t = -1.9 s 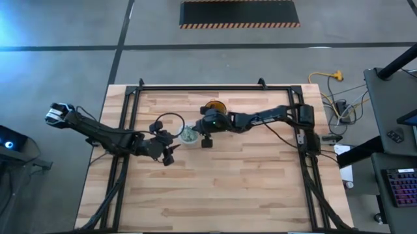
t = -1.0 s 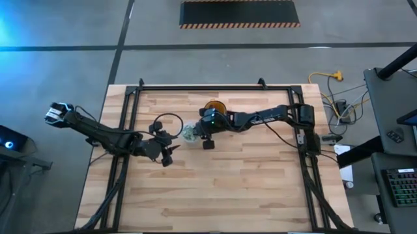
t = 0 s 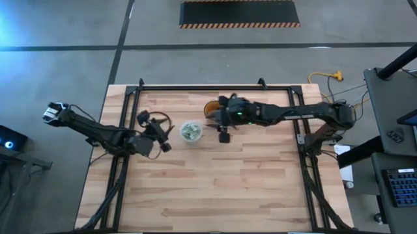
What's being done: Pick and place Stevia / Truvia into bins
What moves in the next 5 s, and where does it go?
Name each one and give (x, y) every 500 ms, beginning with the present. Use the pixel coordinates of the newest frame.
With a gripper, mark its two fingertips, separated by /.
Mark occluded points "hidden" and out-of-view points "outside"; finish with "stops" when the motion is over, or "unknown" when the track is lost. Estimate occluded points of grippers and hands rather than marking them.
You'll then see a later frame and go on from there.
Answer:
robot's left gripper: (170, 119)/(174, 125) (165, 123)/(168, 130) (156, 128)/(157, 136) (157, 136)/(156, 144) (160, 129)/(161, 136) (164, 133)/(164, 140) stops
robot's right gripper: (206, 125)/(206, 119) (239, 116)/(240, 110) (253, 125)/(253, 119) (256, 126)/(255, 120) (256, 125)/(255, 119) (259, 124)/(258, 118) (269, 130)/(269, 124) (267, 128)/(267, 122) (263, 134)/(263, 129) stops

